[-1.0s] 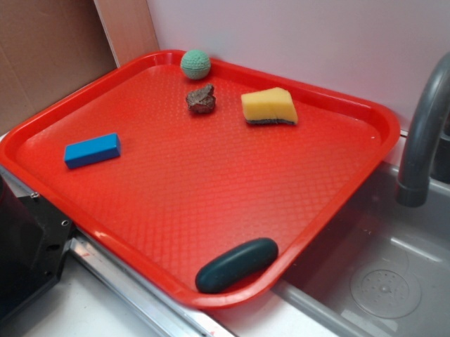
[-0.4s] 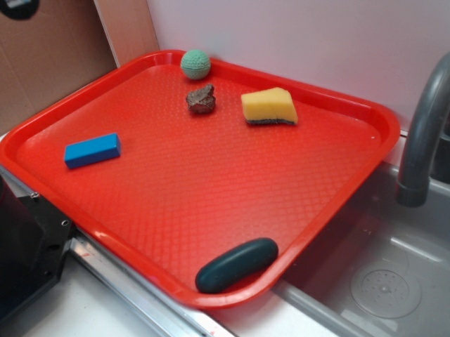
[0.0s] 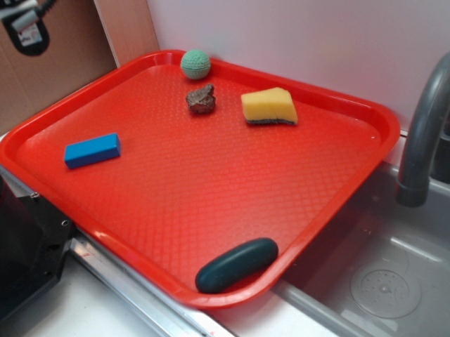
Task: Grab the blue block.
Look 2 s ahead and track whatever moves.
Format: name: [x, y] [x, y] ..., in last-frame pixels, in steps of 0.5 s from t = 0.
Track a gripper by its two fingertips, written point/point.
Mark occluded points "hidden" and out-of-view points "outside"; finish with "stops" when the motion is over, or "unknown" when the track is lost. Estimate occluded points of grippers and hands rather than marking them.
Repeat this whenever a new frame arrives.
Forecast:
robot's right gripper: [31, 25]/[48, 47] [68, 68]/[70, 94] [89, 120]/[94, 147] [86, 149]/[90, 176] [91, 152]/[95, 173]

